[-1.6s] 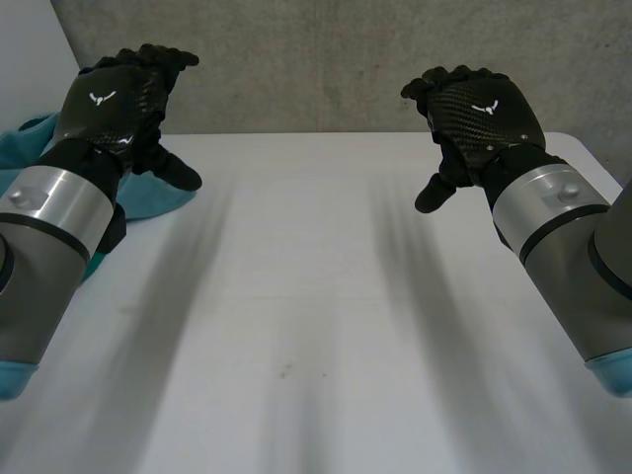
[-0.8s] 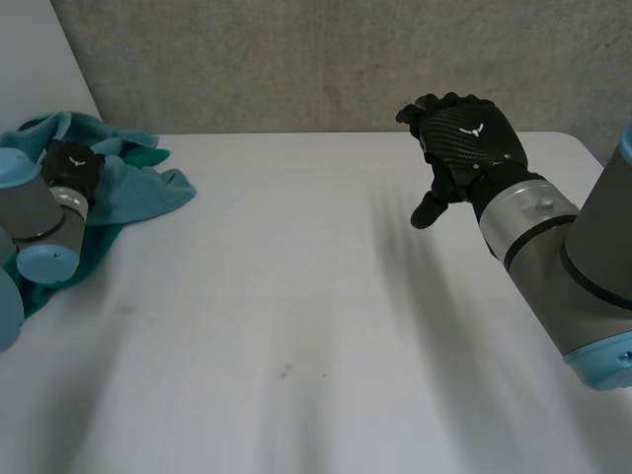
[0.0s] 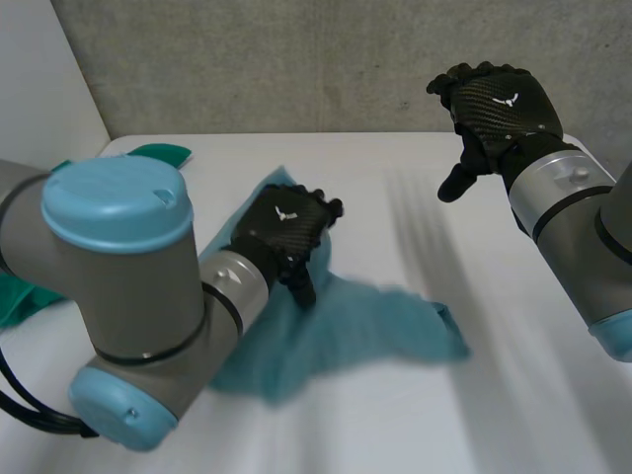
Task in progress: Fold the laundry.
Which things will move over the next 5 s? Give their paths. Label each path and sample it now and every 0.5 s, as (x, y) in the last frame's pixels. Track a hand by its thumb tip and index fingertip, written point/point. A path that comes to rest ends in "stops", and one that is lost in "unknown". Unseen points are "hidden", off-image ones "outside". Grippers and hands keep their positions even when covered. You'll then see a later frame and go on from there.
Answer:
light blue towel: (311, 314) (311, 315) (312, 315) (311, 316) (307, 316) (306, 316) (337, 287) (375, 250) (374, 258) (363, 273) (366, 271)
left robot hand: (309, 303)/(340, 207) (313, 287)/(340, 217) (318, 271)/(341, 227) (315, 258)/(340, 228) (289, 262)/(340, 209) (313, 278)/(346, 250) (296, 259)/(317, 234) (264, 231)/(280, 201) (251, 244)/(263, 212) (250, 261)/(262, 229) (253, 265)/(264, 235)
right robot hand: (443, 198)/(430, 89) (442, 252)/(424, 166) (440, 306)/(419, 243) (440, 349)/(416, 297) (451, 365)/(421, 288) (447, 360)/(426, 302) (448, 266)/(431, 221) (451, 151)/(435, 114) (443, 198)/(423, 139) (429, 297)/(410, 233) (434, 328)/(419, 284)

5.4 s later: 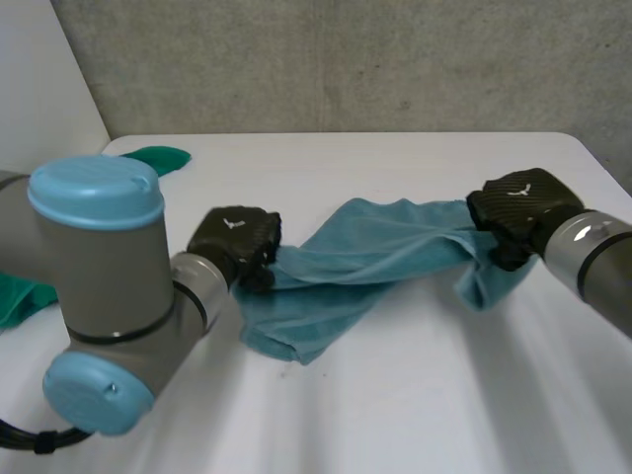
light blue towel: (375, 267) (387, 273) (393, 275) (380, 229) (363, 235) (311, 44) (346, 269) (351, 279) (350, 275) (344, 243) (333, 176)
left robot hand: (265, 284)/(273, 257) (242, 274)/(269, 201) (262, 316)/(297, 262) (235, 203)/(249, 170) (188, 158)/(197, 126) (163, 10)/(173, 0) (223, 286)/(242, 247) (216, 287)/(233, 249) (212, 300)/(225, 257) (184, 317)/(200, 247) (84, 143)/(89, 91)
right robot hand: (497, 260)/(477, 223) (500, 276)/(475, 241) (511, 281)/(487, 247) (543, 190)/(518, 148) (533, 169)/(504, 126) outside (492, 317)/(460, 282) (501, 342)/(480, 268) (511, 368)/(497, 301) (561, 255)/(547, 217) (618, 123)/(610, 87)

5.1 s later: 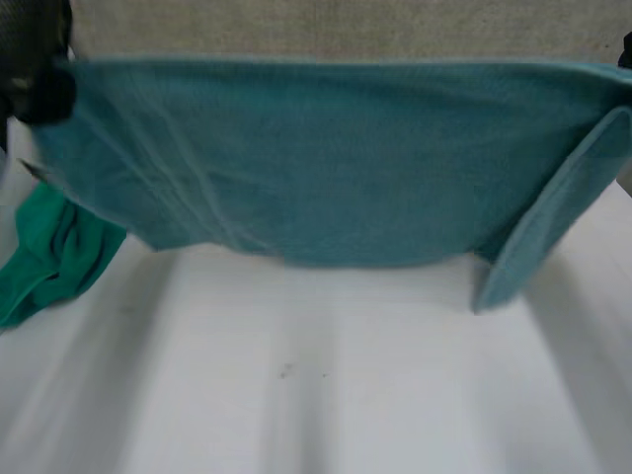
light blue towel: (331, 163) (367, 202) (341, 136) (355, 240) (355, 247) (364, 278) (372, 309) (381, 297) (385, 263) (385, 269) (388, 268)
left robot hand: (64, 109)/(67, 59) (141, 105)/(152, 64) (143, 148)/(150, 109) (153, 259)/(161, 222) (144, 259)/(151, 225) (133, 318)/(152, 275) (123, 376)/(153, 324) (155, 302)/(177, 262) (201, 218)/(211, 182) (207, 245)/(223, 174) (204, 292)/(221, 203)
right robot hand: (630, 97)/(622, 61) (583, 96)/(555, 47) (549, 161)/(513, 114) (516, 300)/(506, 249) (523, 312)/(516, 278) (562, 340)/(546, 309) (602, 369)/(575, 339) (581, 307)/(541, 271) (525, 220)/(510, 183) (573, 245)/(553, 174) (598, 301)/(584, 264)

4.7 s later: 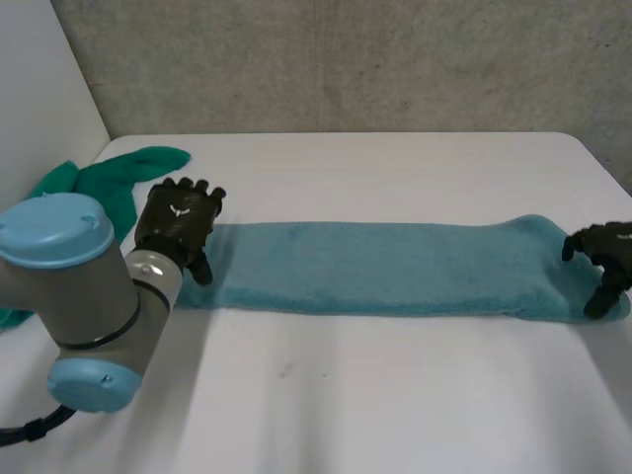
light blue towel: (385, 269) (390, 268) (404, 273) (412, 277) (397, 280) (405, 281) (373, 282) (339, 285) (341, 290) (341, 289) (327, 286)
left robot hand: (205, 281)/(221, 193) (202, 298)/(220, 210) (197, 291)/(214, 200) (204, 279)/(222, 185) (260, 247)/(284, 150) (282, 314)/(303, 232) (262, 286)/(280, 197) (249, 264)/(264, 168) (290, 338)/(306, 255) (269, 325)/(290, 231) (252, 324)/(269, 229)
right robot hand: (591, 313)/(566, 257) (602, 292)/(596, 269) (475, 255)/(454, 228) (380, 230)/(348, 190) (412, 252)/(383, 164) (501, 290)/(476, 241) (432, 284)/(402, 218) (352, 281)/(320, 194) (390, 316)/(364, 243) (428, 347)/(407, 268) (390, 348)/(379, 269)

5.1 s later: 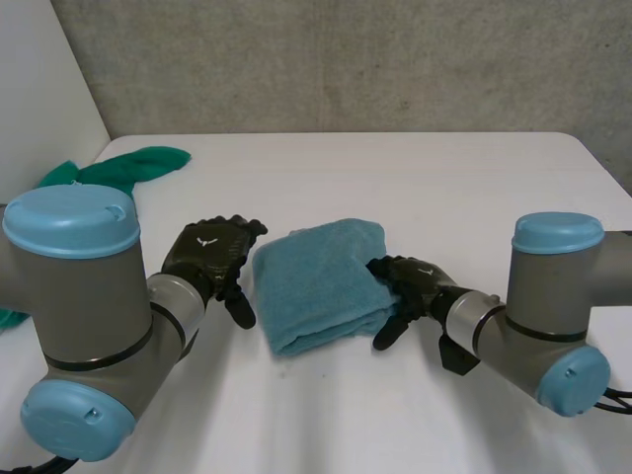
light blue towel: (324, 285) (322, 273) (410, 221) (504, 193) (561, 200) (573, 201) stops
green towel: (79, 229) (79, 229) (79, 229) (79, 229) (79, 229) (79, 229) (79, 229) (84, 221) (181, 274) (242, 311) (241, 311)
left robot hand: (249, 325)/(265, 230) (246, 328)/(262, 235) (243, 335)/(258, 242) (242, 333)/(257, 240) (243, 325)/(257, 231) (177, 258)/(176, 165) (84, 262)/(86, 189) (76, 237)/(83, 192) (217, 286)/(237, 211) (262, 312)/(285, 230) (186, 285)/(203, 235)
right robot hand: (378, 346)/(369, 267) (376, 297)/(367, 243) (468, 220)/(463, 181) outside outside (517, 158)/(500, 69) (404, 326)/(355, 241) (394, 360)/(341, 273) (426, 331)/(381, 243) (411, 322)/(370, 236) (360, 335)/(319, 252)

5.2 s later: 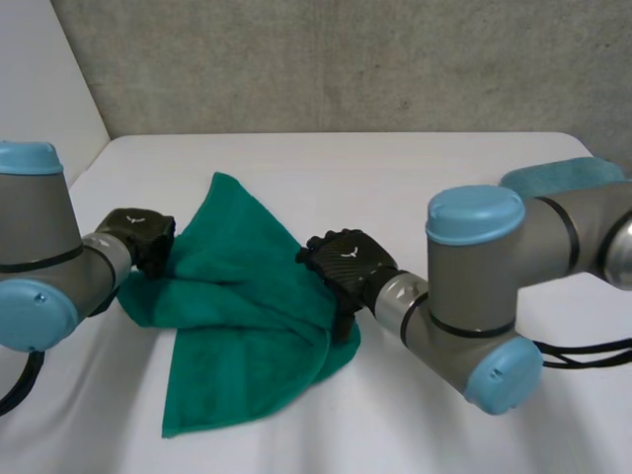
green towel: (241, 311) (241, 311) (247, 294) (267, 183) (347, 318) (356, 342) (357, 344) (372, 337) (374, 333) (363, 341) (363, 341)
left robot hand: (155, 275)/(171, 237) (178, 287)/(201, 229) (197, 263)/(214, 225) (183, 153)/(194, 99) (236, 299)/(254, 220) (223, 330)/(251, 240) (219, 375)/(258, 301) (239, 346)/(263, 291) (215, 305)/(232, 230) (178, 279)/(191, 191) (263, 367)/(286, 282)
right robot hand: (340, 340)/(298, 259) (325, 354)/(301, 296) (341, 299)/(318, 262) (407, 107)/(380, 64) (434, 221)/(391, 157) (420, 287)/(377, 220) (365, 354)/(334, 304) (394, 283)/(369, 242) (373, 262)/(346, 220) (319, 325)/(274, 246) (487, 310)/(459, 228)

